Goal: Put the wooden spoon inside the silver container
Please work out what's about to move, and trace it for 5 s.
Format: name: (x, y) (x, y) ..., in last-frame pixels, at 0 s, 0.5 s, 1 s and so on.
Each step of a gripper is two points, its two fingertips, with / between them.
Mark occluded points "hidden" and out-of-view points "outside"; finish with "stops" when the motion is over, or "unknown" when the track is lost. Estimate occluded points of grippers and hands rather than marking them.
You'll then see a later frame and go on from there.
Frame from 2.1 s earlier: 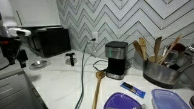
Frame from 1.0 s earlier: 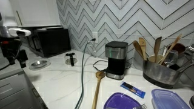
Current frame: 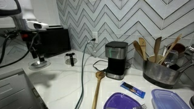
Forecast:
wooden spoon: (98, 89) (98, 89) (98, 89) (98, 89) (98, 89) (98, 89) (98, 89) (97, 89) (96, 89) (95, 89) (93, 88)
gripper: (42, 62)/(36, 59) (64, 61)/(59, 60) (83, 63)/(78, 62) (93, 65)/(88, 64) (93, 65)/(88, 63) (97, 67)/(92, 66) (100, 69)/(94, 68) (101, 70)/(96, 70) (99, 71)/(95, 71) (101, 73)/(100, 72) (101, 72)/(100, 72)

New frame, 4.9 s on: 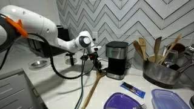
wooden spoon: (93, 88) (93, 88) (95, 86) (101, 81) (106, 69) (111, 57) (114, 48) (115, 41) (119, 31) (124, 22) (129, 28)
purple plate: (122, 103) (122, 103) (122, 103) (124, 103) (126, 103) (128, 102) stops
gripper: (101, 72)/(100, 72) (97, 71)/(97, 71) (95, 67)/(94, 67) (92, 61)/(91, 61) (89, 53)/(88, 53) (91, 41)/(90, 41) (96, 20)/(95, 21) (95, 21)/(94, 22) (97, 11)/(96, 12) (107, 4)/(105, 4) (115, 10)/(113, 10)

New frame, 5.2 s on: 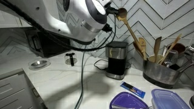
wooden spoon: (131, 30) (135, 35) (138, 38) (140, 43) (143, 48) (144, 52) (144, 53) stops
gripper: (118, 12)/(116, 12) (123, 15)/(122, 15) (127, 17)/(125, 17) (129, 22)/(128, 22) (133, 27)/(132, 26) (135, 31)/(134, 30) (138, 35)/(134, 32) (137, 35)/(128, 28) (128, 31)/(119, 26) (117, 26)/(106, 25) (103, 37)/(92, 37)

